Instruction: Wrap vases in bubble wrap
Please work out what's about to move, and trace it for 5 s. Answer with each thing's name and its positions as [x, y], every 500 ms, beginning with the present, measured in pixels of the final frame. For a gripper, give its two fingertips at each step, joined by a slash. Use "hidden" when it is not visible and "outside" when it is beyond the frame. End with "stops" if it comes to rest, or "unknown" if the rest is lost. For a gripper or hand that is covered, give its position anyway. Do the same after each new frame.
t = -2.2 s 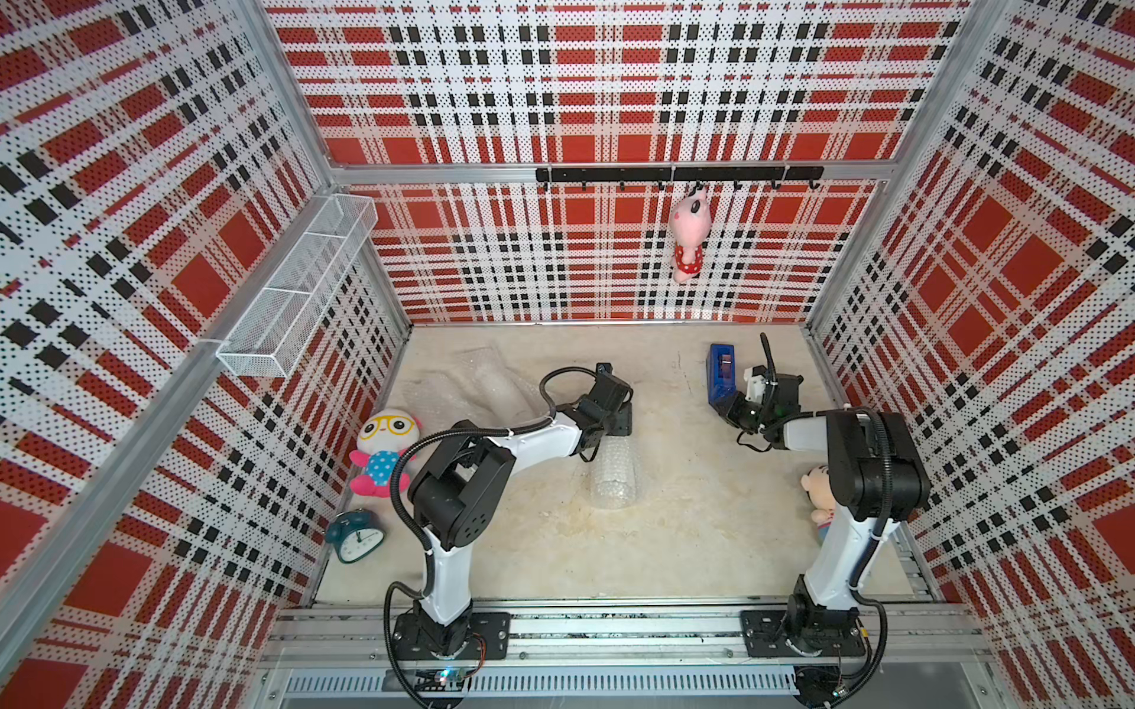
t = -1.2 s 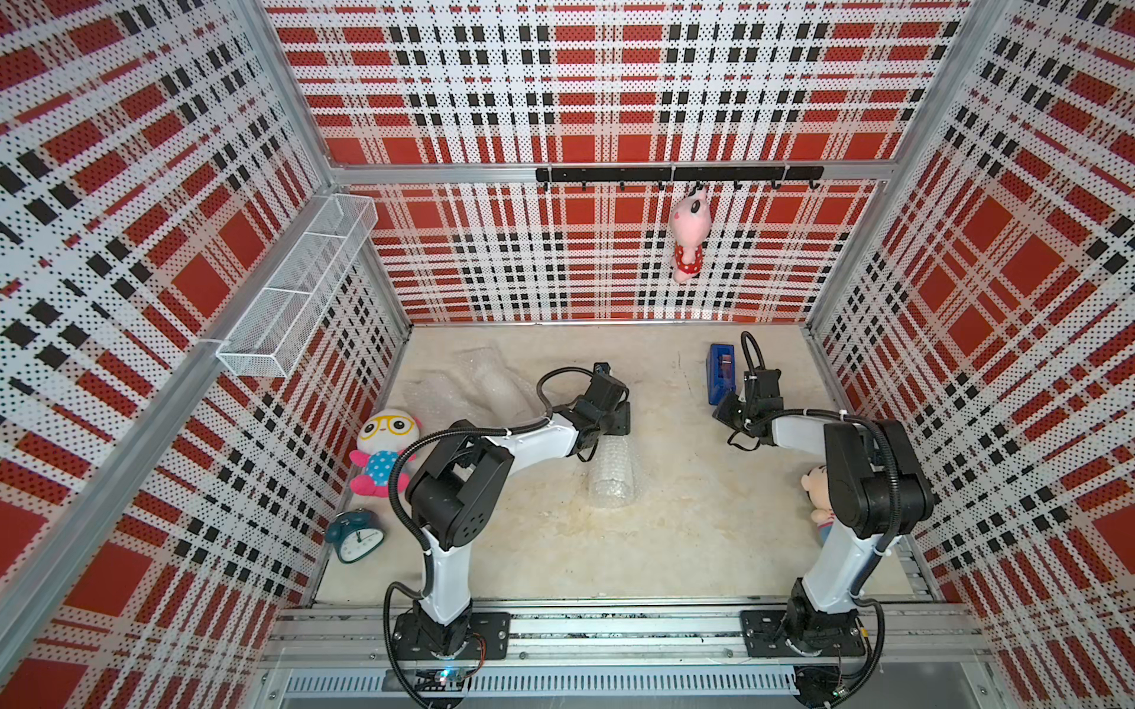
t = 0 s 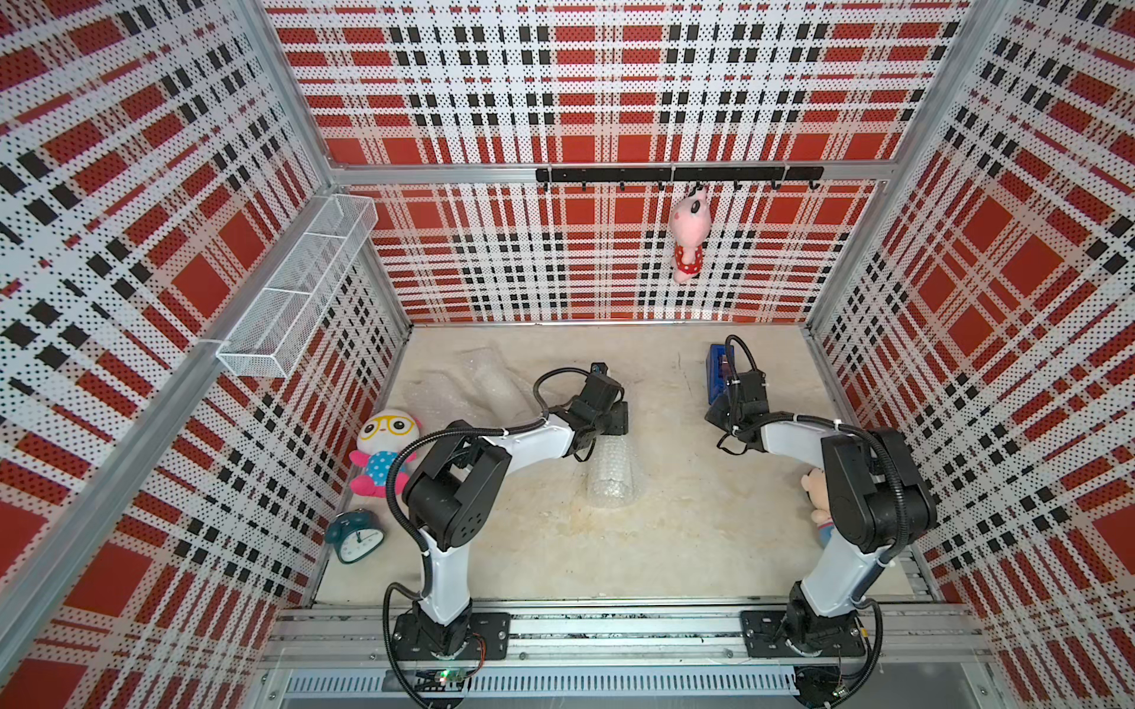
robot's left gripper: [598, 413]/[624, 413] [597, 413]/[624, 413] [604, 414]/[630, 417] [623, 423]/[649, 431] stops
robot's right gripper: [718, 414]/[719, 415] [711, 429]/[712, 430] [676, 421]/[677, 421] [658, 446]/[659, 446] [663, 455]/[664, 455] [669, 434]/[669, 433] [664, 433]/[664, 433] [659, 438]/[660, 438] [656, 433]/[658, 433] [659, 432]/[670, 431] [662, 448]/[675, 447]

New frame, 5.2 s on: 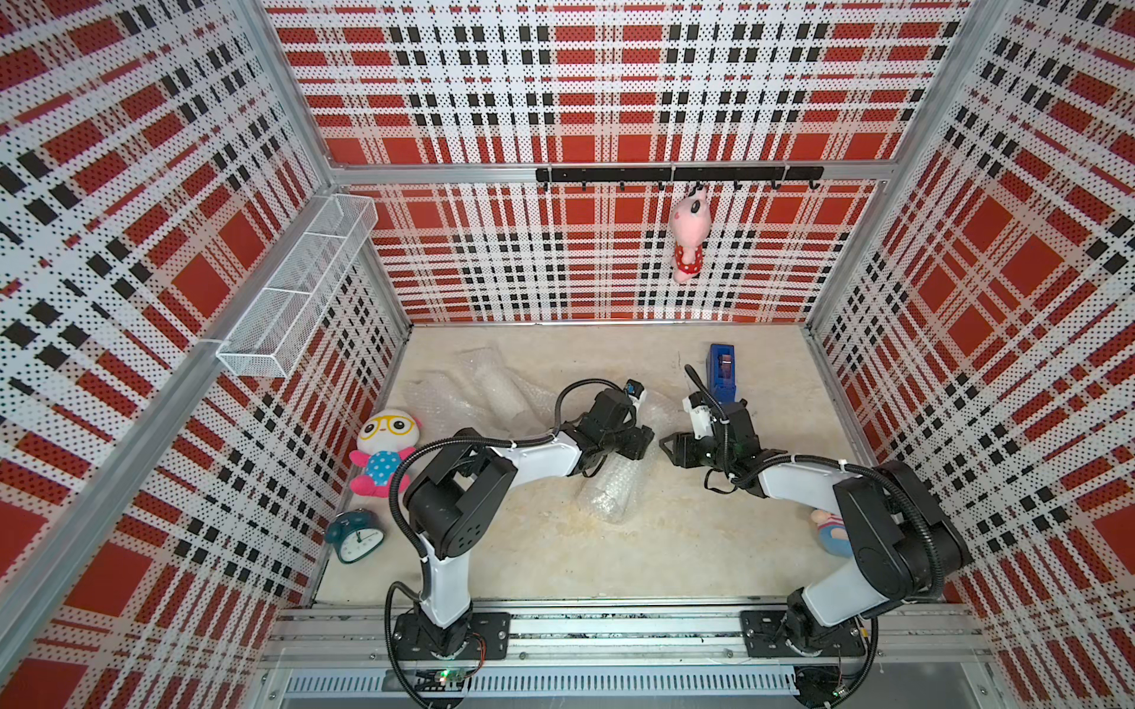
robot's right gripper: [660, 443]/[678, 441] [650, 416]/[672, 415] [664, 422]/[690, 420] [650, 421]/[675, 419] [647, 413]/[674, 411] [663, 445]/[687, 443] [661, 447]/[685, 445] [658, 427]/[684, 425] [643, 414]/[669, 412] [652, 431]/[678, 427] [638, 413]/[663, 410]

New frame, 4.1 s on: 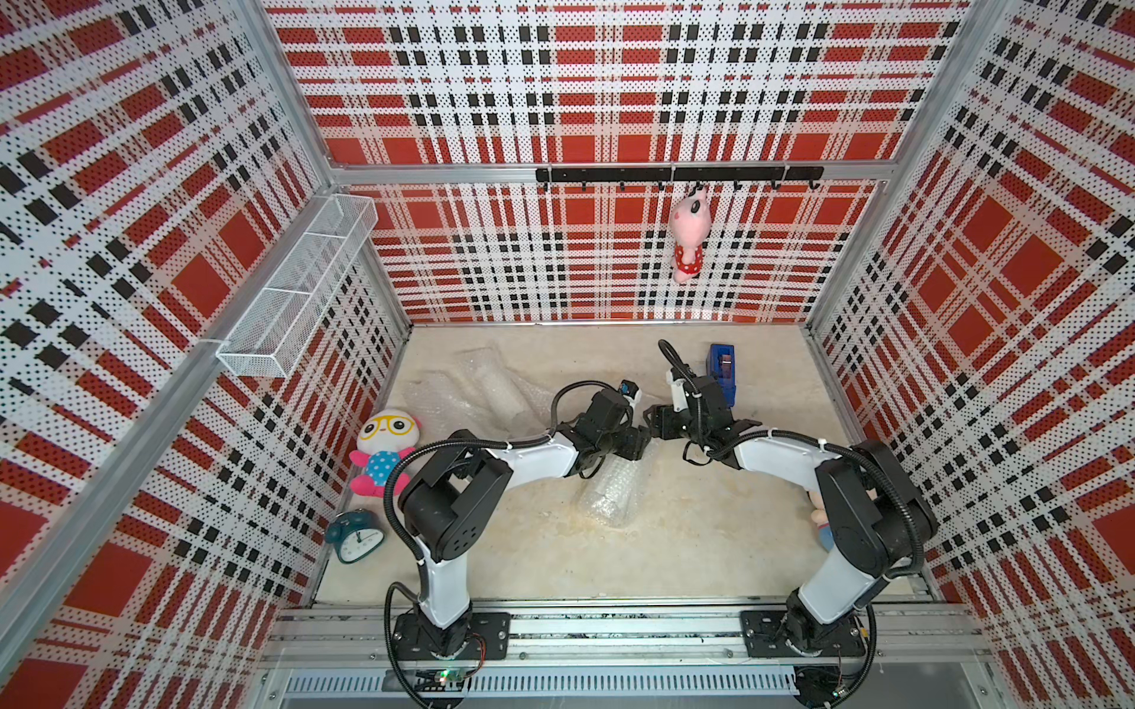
bubble-wrapped vase: [624, 466] [623, 466] [622, 466] [626, 469] [626, 470] [621, 466] [593, 427] [557, 366] stops
robot's left gripper: [628, 430]/[651, 439] [627, 431]/[650, 440] [625, 430]/[648, 438] [622, 432]/[655, 442] [628, 422]/[667, 436] [619, 440]/[653, 455] [583, 395]/[614, 397] [531, 357]/[559, 344] [517, 353]/[553, 337] [445, 430]/[488, 417] [434, 429]/[478, 420]
robot's right gripper: [643, 414]/[670, 412] [650, 430]/[676, 427] [638, 412]/[663, 410] [667, 420]/[695, 418] [673, 439]/[709, 437] [696, 422]/[737, 424] [711, 426]/[753, 429] [736, 432]/[782, 442] [753, 436]/[803, 446] [753, 430]/[801, 437] [741, 420]/[785, 420]

